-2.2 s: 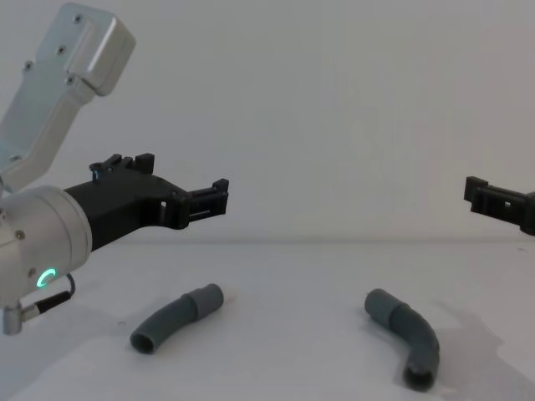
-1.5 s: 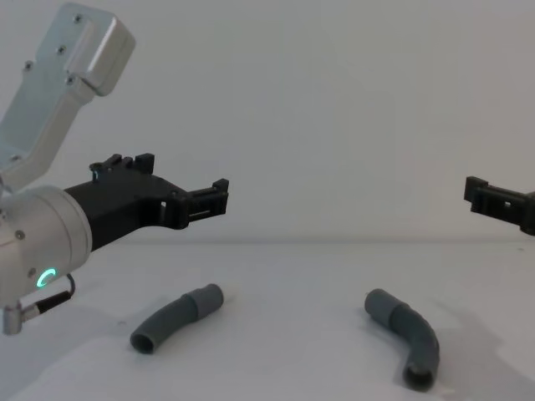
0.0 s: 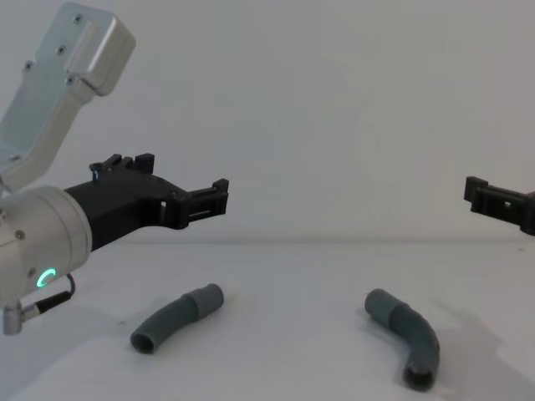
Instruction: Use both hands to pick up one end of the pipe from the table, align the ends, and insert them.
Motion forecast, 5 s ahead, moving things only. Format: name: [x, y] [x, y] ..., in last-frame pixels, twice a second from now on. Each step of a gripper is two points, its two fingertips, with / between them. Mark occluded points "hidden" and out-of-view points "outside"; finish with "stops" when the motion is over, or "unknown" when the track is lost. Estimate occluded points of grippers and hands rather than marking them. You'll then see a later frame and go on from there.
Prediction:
robot's left gripper: [153, 161]/[223, 189] [153, 161]/[223, 189] [153, 162]/[223, 189] [164, 183]/[230, 204] [169, 222]/[233, 242] [138, 244]/[201, 268] [120, 253]/[181, 278] [140, 261]/[196, 288] [159, 273]/[212, 301] stops
robot's right gripper: [469, 181]/outside [469, 181]/outside [468, 184]/outside [452, 194]/[526, 180] [431, 211]/[504, 196] [415, 235]/[486, 220] [403, 255]/[472, 238] [393, 269]/[461, 251] [378, 279]/[445, 259] [369, 298]/[434, 276] [363, 313]/[427, 291]

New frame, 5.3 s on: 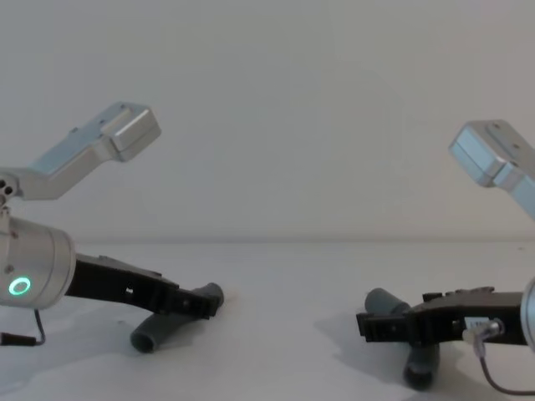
gray hose with white connector: [180, 314] [180, 314] [180, 314] [180, 314] [180, 314] [179, 314] [179, 312] [194, 272] [218, 234] [242, 197] [264, 163]
gray corrugated hose: [410, 334] [410, 334] [410, 334] [407, 334] [389, 337] [395, 337] [395, 337] [396, 302] [413, 264] [430, 227] [446, 196]
robot's left gripper: [158, 280]/[212, 307] [160, 301]/[215, 325] [159, 304]/[213, 329] [157, 303]/[207, 327] [166, 308]/[194, 321] [170, 310]/[187, 318] [170, 307]/[187, 315] [184, 271]/[200, 281] [210, 217]/[222, 230] [238, 177]/[245, 194] [261, 153]/[263, 174]
robot's right gripper: [360, 319]/[423, 297] [355, 324]/[417, 301] [351, 327]/[414, 305] [353, 325]/[408, 307] [366, 320]/[395, 311] [377, 317]/[387, 314] [377, 316]/[387, 313] [379, 280]/[388, 277] [391, 227]/[399, 222] [407, 186]/[413, 178] [420, 180]/[424, 170]

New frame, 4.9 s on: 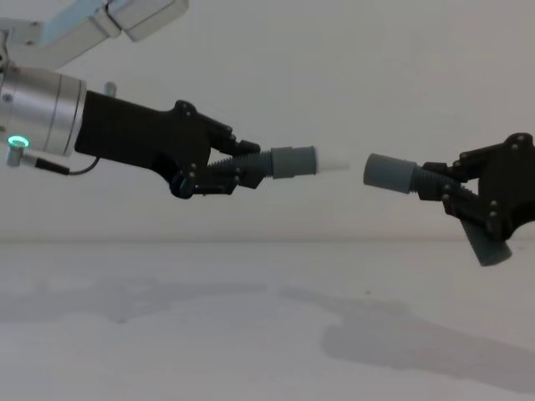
gray hose with white connector: [261, 166] [269, 158] stops
gray corrugated hose: [444, 197] [451, 195] [456, 189] [462, 180] [451, 185] [446, 181] [446, 182] [447, 182] [450, 183] [452, 184] [455, 184]
robot's left gripper: [258, 156]/[261, 177] [269, 146]/[268, 168] stops
robot's right gripper: [418, 181]/[422, 171] [424, 180]/[428, 170] [429, 175]/[432, 165] [436, 165]/[439, 154] [424, 170]/[427, 159] [418, 166]/[421, 155] [417, 166]/[420, 155] [422, 168]/[424, 157] [424, 166]/[427, 156] [424, 170]/[427, 159] [427, 170]/[430, 160]

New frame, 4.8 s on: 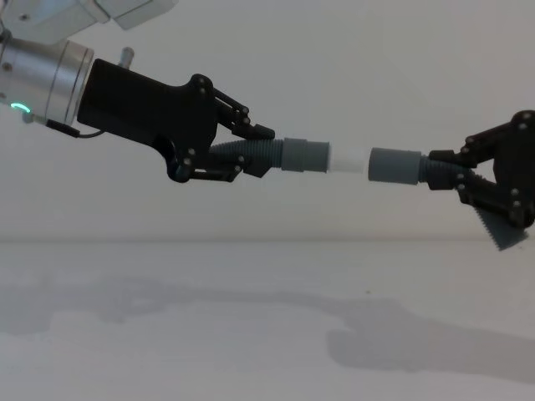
gray corrugated hose: [454, 185] [456, 183] [455, 183] [451, 185] [450, 185] [451, 183] [450, 182] [448, 182] [445, 182] [446, 173] [447, 162]
robot's right gripper: [426, 171]/[428, 160] [430, 169]/[432, 159] [427, 168]/[429, 158] [423, 171]/[425, 161] [420, 171]/[423, 160] [421, 169]/[423, 159] [423, 168]/[425, 157] [423, 165]/[425, 155] [417, 169]/[419, 158] [417, 161]/[419, 151] [422, 147]/[424, 137]

